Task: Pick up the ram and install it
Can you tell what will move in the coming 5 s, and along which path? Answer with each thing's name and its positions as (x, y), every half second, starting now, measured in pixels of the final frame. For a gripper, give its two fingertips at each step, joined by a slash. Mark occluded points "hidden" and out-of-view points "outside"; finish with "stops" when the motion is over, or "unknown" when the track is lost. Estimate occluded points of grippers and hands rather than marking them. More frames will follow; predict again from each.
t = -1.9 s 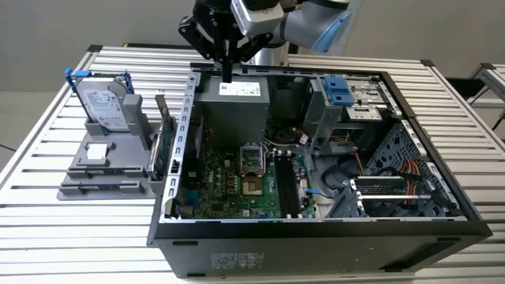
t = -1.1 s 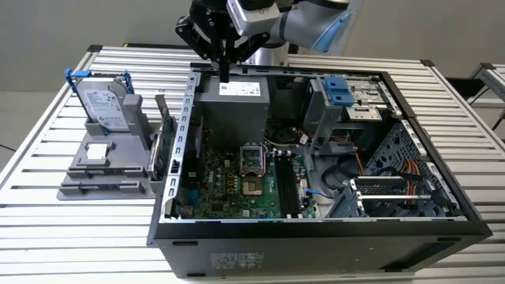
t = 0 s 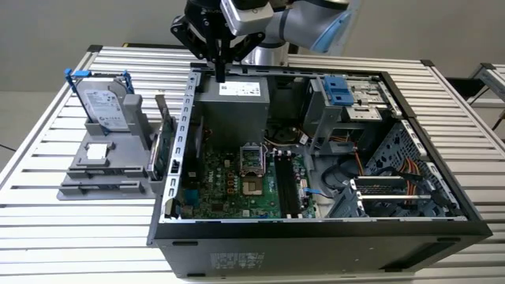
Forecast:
gripper: (222, 78)/(222, 78) (220, 78)/(220, 78) (216, 78)/(216, 78) (213, 78)/(213, 78) (211, 78)/(211, 78) (208, 78)/(208, 78) (205, 78)/(205, 78) (201, 78)/(201, 78) (198, 78)/(198, 78) (194, 78)/(194, 78) (193, 78)/(193, 78)

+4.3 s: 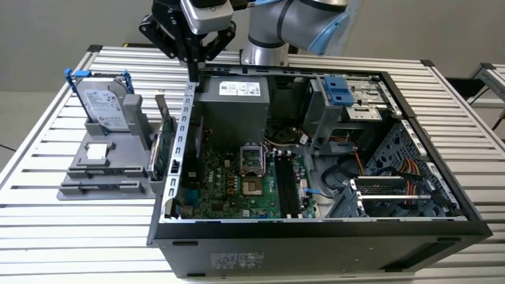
gripper: (196, 78)/(196, 78) (194, 78)/(194, 78) (192, 78)/(192, 78) (189, 78)/(189, 78) (187, 77)/(187, 77) (185, 77)/(185, 77) (184, 77)/(184, 77) (181, 77)/(181, 77) (178, 77)/(178, 77) (175, 77)/(175, 77) (171, 77)/(171, 77)

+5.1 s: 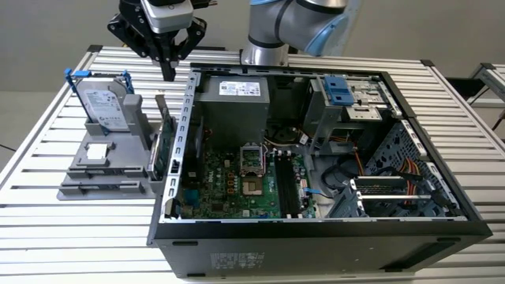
gripper: (171, 77)/(171, 77) (168, 77)/(168, 77) (166, 77)/(166, 77) (164, 77)/(164, 77) (161, 77)/(161, 77) (159, 77)/(159, 77) (157, 77)/(157, 77) (156, 76)/(156, 76) (154, 76)/(154, 76) stops

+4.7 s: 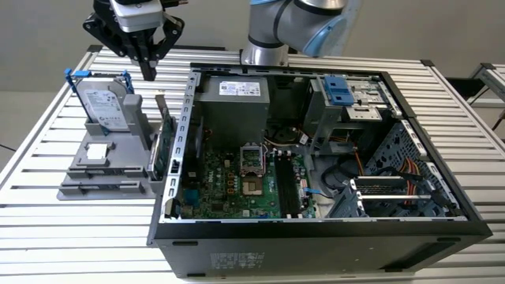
gripper: (152, 76)/(152, 76) (149, 76)/(149, 76) (147, 76)/(147, 76) (144, 76)/(144, 76) (140, 76)/(140, 76) (137, 76)/(137, 76) (134, 76)/(134, 76) (130, 76)/(130, 76) (126, 76)/(126, 76) (122, 75)/(122, 75) (118, 75)/(118, 75)

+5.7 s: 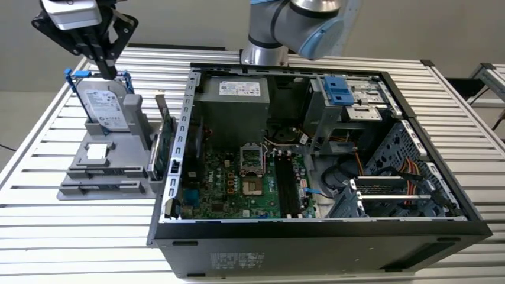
gripper: (111, 75)/(111, 75) (107, 75)/(107, 75) (104, 75)/(104, 75) (102, 75)/(102, 75) (98, 75)/(98, 75) (96, 75)/(96, 75) (93, 75)/(93, 75) (90, 74)/(90, 74) (85, 74)/(85, 74) (82, 74)/(82, 74) (81, 74)/(81, 74)

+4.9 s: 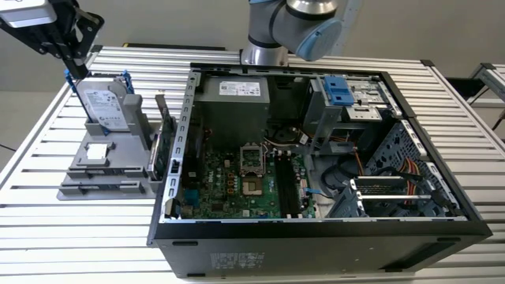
gripper: (81, 74)/(81, 74) (81, 74)/(81, 74) (81, 74)/(81, 74) (80, 76)/(80, 76) (79, 78)/(79, 78) (78, 80)/(78, 80) (77, 82)/(77, 82) (76, 83)/(76, 83) (75, 85)/(75, 85) (74, 87)/(74, 87) (72, 90)/(72, 90)

